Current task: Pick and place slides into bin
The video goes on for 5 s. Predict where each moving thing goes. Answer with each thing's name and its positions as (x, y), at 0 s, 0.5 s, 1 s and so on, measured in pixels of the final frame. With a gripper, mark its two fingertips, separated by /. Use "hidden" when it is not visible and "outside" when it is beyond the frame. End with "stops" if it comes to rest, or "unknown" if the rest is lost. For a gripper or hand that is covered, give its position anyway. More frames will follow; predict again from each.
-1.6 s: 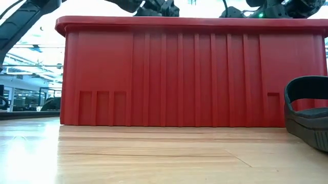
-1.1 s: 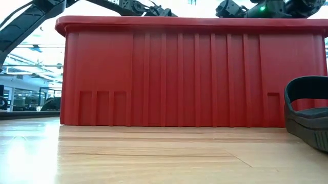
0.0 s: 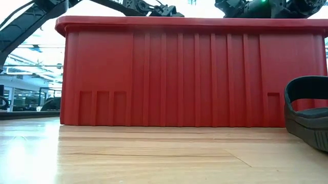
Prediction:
left gripper: (172, 74)/(187, 72) (172, 74)/(184, 72) (172, 74)/(182, 72) (174, 63)/(181, 61) (176, 55)/(182, 53) (177, 55)/(183, 53) (177, 57)/(183, 55) (178, 57)/(184, 55) (182, 54)/(189, 52) (191, 48)/(197, 46) (191, 46)/(197, 43)
right gripper: (218, 46)/(231, 51) (211, 42)/(224, 48) (205, 38)/(218, 45) (229, 11)/(239, 14) (224, 5)/(239, 8) (216, 13)/(231, 19) (208, 24)/(222, 31) (202, 30)/(215, 38) (202, 39)/(212, 45) (203, 43)/(211, 47) (208, 42)/(216, 45)

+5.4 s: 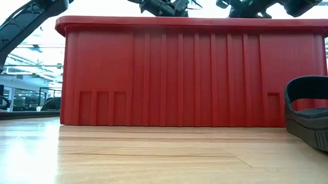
left gripper: (191, 45)/(197, 42) (187, 36)/(197, 32) (177, 25)/(183, 21) (177, 26)/(183, 23) (177, 27)/(183, 24) (177, 27)/(183, 24) (176, 25)/(182, 22) (172, 19)/(177, 16) (173, 18)/(178, 15) (178, 19)/(183, 15) (178, 17)/(182, 13)
right gripper: (211, 38)/(219, 42) (206, 26)/(218, 31) (218, 43)/(231, 46) (229, 64)/(240, 65) (239, 77)/(247, 78) (243, 79)/(251, 80) (241, 74)/(249, 76) (226, 49)/(236, 52) (219, 30)/(230, 35) (227, 31)/(238, 36) (238, 50)/(247, 52)

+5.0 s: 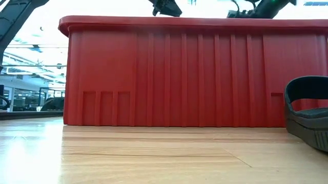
right gripper: (238, 51)/(247, 54) (242, 63)/(250, 64) (241, 80)/(249, 81) (234, 93)/(242, 94) (233, 95)/(241, 96) (242, 79)/(250, 80) (249, 82)/(257, 83) (253, 84)/(260, 85) (255, 82)/(263, 83) (259, 73)/(267, 74) (263, 71)/(270, 72)

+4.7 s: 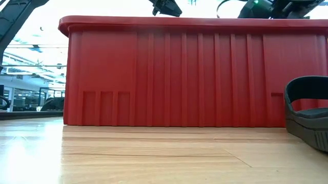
right gripper: (261, 66)/(269, 67) (264, 73)/(271, 74) (264, 73)/(272, 74) (264, 72)/(272, 73) (265, 69)/(273, 70) (269, 64)/(277, 65) (265, 46)/(274, 48) (247, 21)/(260, 27) (278, 7)/(296, 17) outside outside

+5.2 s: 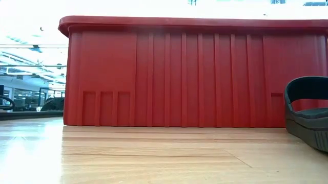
black slide sandal: (322, 113) (322, 113) (322, 113) (318, 116) (307, 118) (287, 120) hidden hidden hidden hidden (202, 15)
right gripper: outside outside outside outside outside (315, 84)/(313, 106) outside outside outside outside (210, 1)/(215, 9)

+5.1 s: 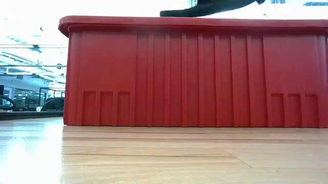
right gripper: (210, 1)/(215, 9) (225, 38)/(231, 43) (233, 51)/(239, 54) (233, 47)/(240, 50) (230, 45)/(241, 48) (228, 56)/(242, 58) (227, 68)/(243, 69) (226, 74)/(241, 75) (225, 77)/(241, 78) (225, 76)/(241, 77) (217, 57)/(233, 59)

